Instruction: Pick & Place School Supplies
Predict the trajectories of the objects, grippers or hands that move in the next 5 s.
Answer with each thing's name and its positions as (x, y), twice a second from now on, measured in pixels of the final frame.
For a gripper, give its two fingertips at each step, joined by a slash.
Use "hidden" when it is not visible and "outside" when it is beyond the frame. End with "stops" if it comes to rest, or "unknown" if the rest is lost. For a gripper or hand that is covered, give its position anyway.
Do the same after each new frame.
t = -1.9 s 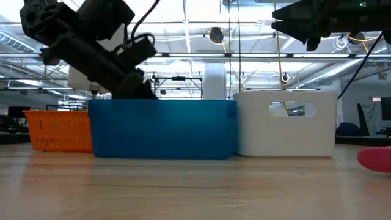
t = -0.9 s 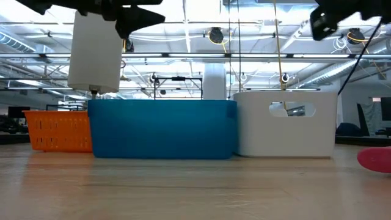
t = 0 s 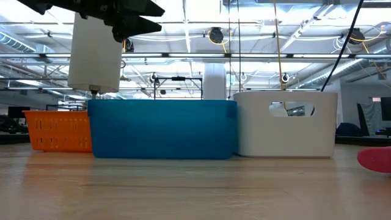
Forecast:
red-handled pliers: hidden hidden hidden hidden (338, 18) (286, 14) (250, 13) (250, 16) stops
robot's left gripper: (162, 27)/(164, 13) (162, 28)/(164, 13) (162, 28)/(164, 13) (162, 28)/(164, 13) (161, 29)/(164, 14) (163, 25)/(165, 11) (201, 19)/(203, 5) (242, 10)/outside (258, 22)/(268, 7) (258, 16)/(267, 1) (260, 12)/(265, 5)
robot's right gripper: outside outside outside outside outside/(364, 1) outside outside outside stops

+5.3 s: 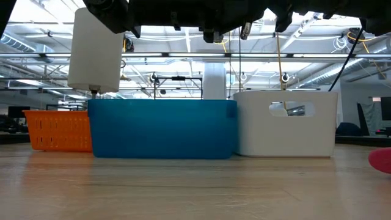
red-handled pliers: (248, 17) (236, 13) (203, 20) (170, 83) hidden hidden hidden hidden hidden hidden hidden
orange plastic basket: (70, 131) (70, 131) (70, 131) (69, 131) (67, 131) (62, 131) stops
robot's left gripper: (261, 11)/(264, 5) (250, 9)/(253, 2) (201, 42)/(203, 38) (162, 108)/(160, 104) (157, 131)/(153, 128) (159, 131)/(155, 124) (187, 64)/(183, 48) (165, 34)/(166, 18) (161, 41)/(165, 26) stops
robot's right gripper: outside outside/(271, 1) outside/(291, 6) outside/(289, 12) outside/(288, 13) outside/(288, 13) outside (379, 31)/(339, 50) outside outside outside

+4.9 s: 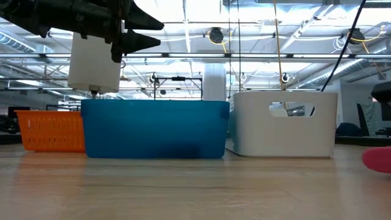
red-handled pliers: (378, 159) (368, 158) (380, 50) (298, 10) (225, 16) (238, 16) (235, 22) (236, 20) stops
robot's left gripper: (161, 42)/(165, 27) (161, 42)/(164, 27) (161, 44)/(164, 29) (161, 43)/(164, 30) (163, 44)/(165, 32) (168, 43)/(170, 32) (194, 21)/(199, 11) (217, 15)/(226, 6) (224, 12)/outside (232, 13)/(242, 1) (231, 10)/outside
robot's right gripper: outside outside outside (309, 13)/(299, 17) (240, 33)/(239, 35) (244, 30)/(243, 33) (243, 42)/(244, 43) (244, 39)/(245, 41) stops

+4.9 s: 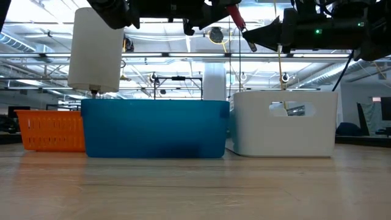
red-handled pliers: (236, 16) (236, 17) (227, 23) (197, 24) (172, 54) (155, 84) (156, 100) hidden hidden hidden hidden
robot's left gripper: (231, 11)/outside (234, 9)/(238, 4) (229, 8)/(232, 6) (204, 2)/outside (179, 37)/(181, 35) (165, 72)/(166, 72) (167, 99)/(169, 100) (167, 100)/(169, 101) (166, 70)/(170, 66) (48, 70)/(31, 50) outside
robot's right gripper: (244, 36)/(245, 38) (244, 37)/(245, 38) (244, 44)/(247, 49) (255, 38)/(258, 46) (256, 41)/(259, 48) (256, 41)/(259, 48) (256, 41)/(259, 48) (256, 42)/(259, 49) (256, 43)/(259, 49) (256, 48)/(259, 53) (255, 49)/(259, 53)

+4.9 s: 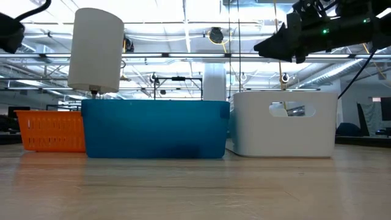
small teal eraser: hidden hidden hidden hidden hidden hidden hidden hidden hidden (75, 48) (93, 81)
robot's left gripper: outside outside outside outside outside outside outside outside outside (86, 52)/(87, 46) (95, 84)/(97, 82)

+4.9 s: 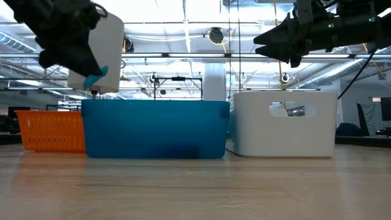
small teal eraser: (95, 76) (85, 101) hidden hidden hidden hidden hidden hidden hidden hidden hidden
robot's left gripper: (99, 78)/(101, 76) (90, 104)/(93, 103) (89, 109)/(92, 109) (87, 110)/(91, 109) (81, 110)/(87, 108) outside outside outside outside outside outside

